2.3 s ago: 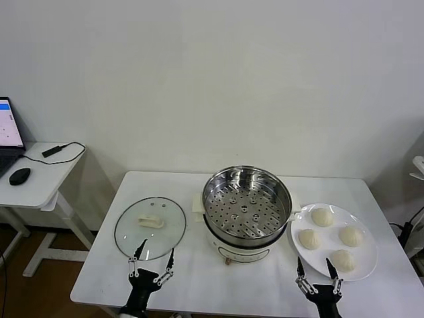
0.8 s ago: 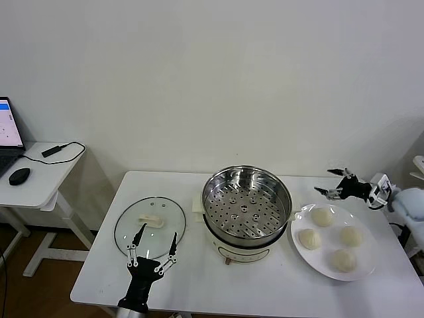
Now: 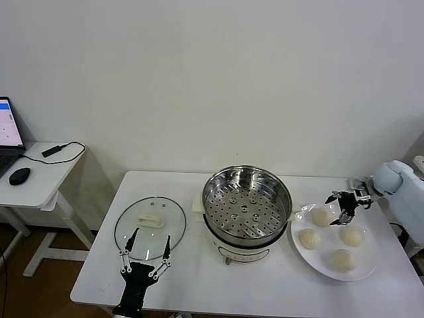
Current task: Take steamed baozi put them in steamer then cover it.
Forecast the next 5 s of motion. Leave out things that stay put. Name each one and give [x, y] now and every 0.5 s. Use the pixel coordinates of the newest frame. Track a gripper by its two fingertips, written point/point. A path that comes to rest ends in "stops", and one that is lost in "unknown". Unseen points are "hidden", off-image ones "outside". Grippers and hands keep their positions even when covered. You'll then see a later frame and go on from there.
white baozi: [323, 217] [321, 217] [322, 214] [287, 189] [263, 176] [253, 182] [244, 187] [240, 189] stops
robot's right gripper: [328, 204]/[332, 226] [323, 207]/[328, 225] [321, 198]/[327, 215] [278, 165]/[292, 180] [244, 177]/[263, 184] [236, 187]/[256, 191] [240, 180]/[263, 187] [286, 171]/[304, 191] [316, 203]/[328, 225] [311, 222]/[320, 245] [309, 228]/[316, 249]

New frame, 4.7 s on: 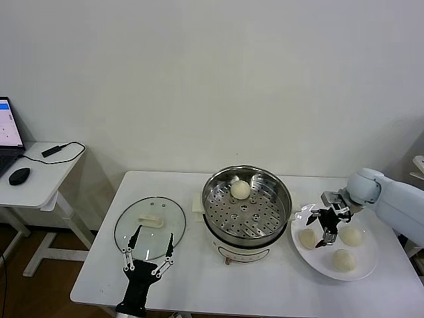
white baozi: [309, 238] [309, 238] [312, 217] [289, 192] [247, 191] [227, 202] [221, 208] stops
robot's right gripper: [310, 226]/[318, 249] [310, 230]/[317, 248] [314, 205]/[321, 223] [278, 174]/[288, 192] [234, 185]/[243, 201] [223, 198]/[232, 214] [218, 197]/[229, 219] [261, 175]/[276, 197] [326, 193]/[342, 216] [341, 227]/[356, 252] [341, 243]/[355, 268]

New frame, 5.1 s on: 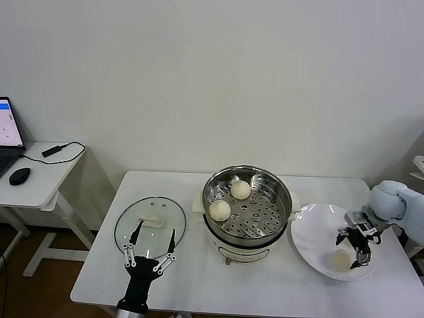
white baozi: [343, 260] [345, 256] [336, 229] [298, 192] [259, 199] [250, 223] [248, 228] stops
robot's right gripper: [341, 245]/[354, 270] [341, 250]/[351, 269] [330, 213]/[343, 231] [278, 176]/[296, 189] [246, 205]/[267, 209] [243, 227]/[264, 225] [238, 219]/[265, 218] [280, 179]/[305, 195] [341, 188]/[356, 211] [355, 215]/[366, 237] [353, 223]/[362, 245]

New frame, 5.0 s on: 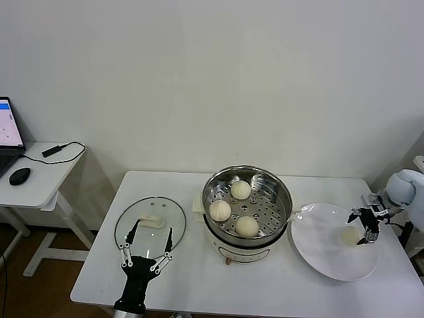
white baozi: [351, 236] [350, 235] [335, 204] [306, 189] [274, 192] [267, 199] [268, 205] stops
robot's left gripper: [137, 221]/[171, 229] [138, 221]/[172, 229] [140, 219]/[174, 228] [139, 218]/[173, 227] [137, 217]/[171, 225] [135, 217]/[169, 225] [135, 217]/[169, 225] [135, 215]/[169, 223] [131, 203]/[165, 212] [133, 198]/[162, 209] [149, 211]/[163, 226]
robot's right gripper: [353, 223]/[362, 245] [353, 224]/[360, 242] [336, 189]/[344, 206] [286, 171]/[297, 188] [269, 182]/[280, 198] [266, 193]/[278, 209] [267, 193]/[281, 212] [262, 184]/[274, 206] [254, 124]/[246, 150] [320, 103]/[291, 115] [373, 161]/[341, 159]

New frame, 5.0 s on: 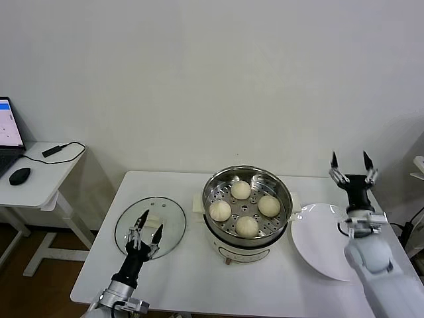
glass lid with cream handle: [150, 228] [150, 228] [150, 228] [150, 228] [150, 228] [150, 228] [149, 228] [144, 220] [154, 202] [193, 196] [225, 198]
robot's left gripper: [149, 211]/[163, 226] [150, 218]/[154, 232] [147, 210]/[149, 224] [147, 204]/[149, 218] [151, 202]/[152, 216] [150, 203]/[151, 212] [150, 208]/[151, 210] [142, 200]/[143, 202] [142, 171]/[143, 174] [189, 168]/[191, 171] [224, 169]/[225, 172]
robot's right gripper: [373, 161]/[341, 159] [382, 202]/[351, 196] [381, 215]/[351, 208] [381, 217]/[350, 211] [384, 217]/[353, 210] [385, 216]/[354, 210] [383, 216]/[352, 210] [378, 214]/[347, 208] [374, 210]/[343, 204] [373, 208]/[342, 203] [369, 209]/[340, 204]

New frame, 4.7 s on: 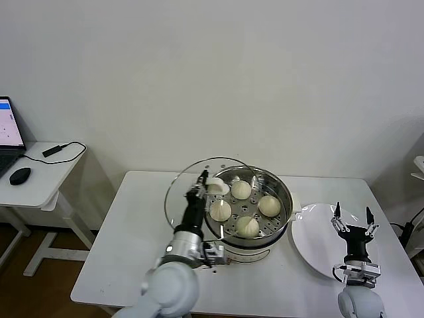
glass lid with cream handle: [211, 199] [235, 198] [243, 198] [247, 199] stops
robot's left gripper: [206, 169]/[207, 173] [231, 168]/[231, 171] [246, 170]/[246, 173] [249, 172]/[248, 174] [248, 174]/[247, 177] [246, 175]/[245, 178] [246, 171]/[244, 184] [239, 172]/[241, 193] [181, 168]/[199, 187] [159, 173]/[183, 185] [147, 183]/[173, 192]
robot's right gripper: [371, 208]/[341, 203] [369, 210]/[340, 205] [369, 210]/[339, 205] [368, 210]/[339, 204] [368, 210]/[339, 204] [369, 210]/[340, 204] [368, 209]/[339, 204] [366, 206]/[337, 201] [359, 210]/[331, 206] [352, 216]/[325, 212] [351, 222]/[324, 218]

